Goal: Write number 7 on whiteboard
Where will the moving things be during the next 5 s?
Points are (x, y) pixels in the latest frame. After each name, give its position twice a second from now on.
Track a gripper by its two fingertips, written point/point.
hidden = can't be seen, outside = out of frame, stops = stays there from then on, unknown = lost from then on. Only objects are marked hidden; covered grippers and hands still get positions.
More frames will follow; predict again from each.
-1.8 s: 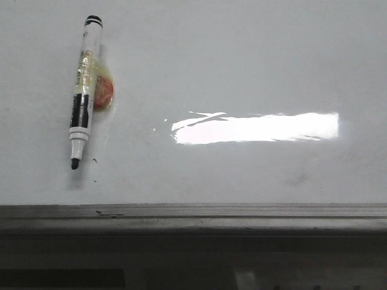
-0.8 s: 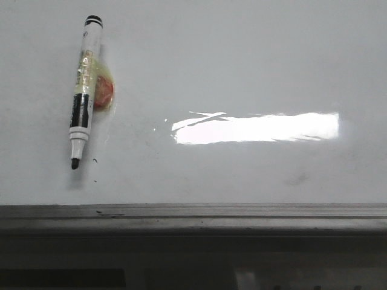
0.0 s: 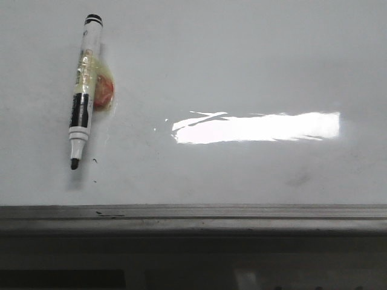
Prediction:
black whiteboard marker with taped red magnet: (86, 91) (86, 91) (86, 91) (88, 93) (90, 95) (97, 41) (110, 7) (112, 3) hidden hidden (242, 1)
left gripper: outside outside (27, 68)/(3, 76) (67, 97)/(46, 94) (106, 126)/(88, 113) (116, 95)/(96, 81) (139, 68)/(116, 55) (144, 63)/(120, 51) outside outside outside

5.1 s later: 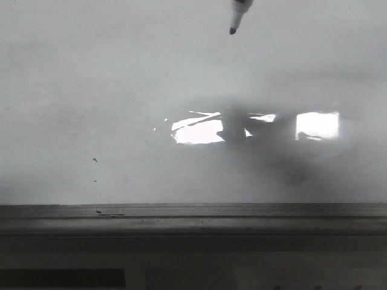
black whiteboard marker with taped red magnet: (242, 1) hidden hidden hidden hidden (175, 1) (185, 10) (201, 14) (249, 8) (288, 84) (282, 49)
right gripper: outside outside outside outside outside outside (176, 23)/(197, 25) (186, 22)/(206, 25) (238, 13)/(256, 15) (265, 117)/(282, 118) (261, 105)/(279, 107)

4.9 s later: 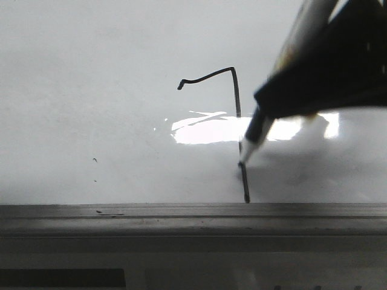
black whiteboard marker with taped red magnet: (289, 60) (256, 1) (244, 1) (233, 1) (224, 1) (219, 1) (216, 3) (210, 8) (182, 14) (126, 37) (95, 87)
left gripper: outside outside outside outside outside (240, 31)/(212, 23) (231, 39)/(205, 31) (217, 52)/(194, 42) (193, 45)/(172, 38) (137, 69)/(118, 65) (103, 123)/(83, 115)

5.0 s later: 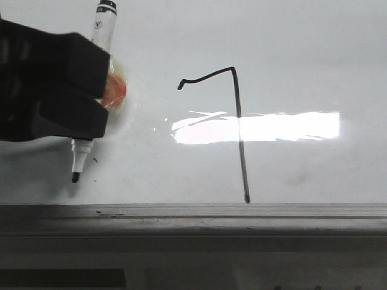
black whiteboard marker with taped red magnet: (95, 87) (107, 87) (116, 86) (114, 86) stops
left gripper: (103, 123)/(83, 115) (116, 119)/(96, 112) (127, 117)/(108, 111) (93, 71)/(73, 66) (59, 25)/(38, 21) outside outside outside outside outside outside

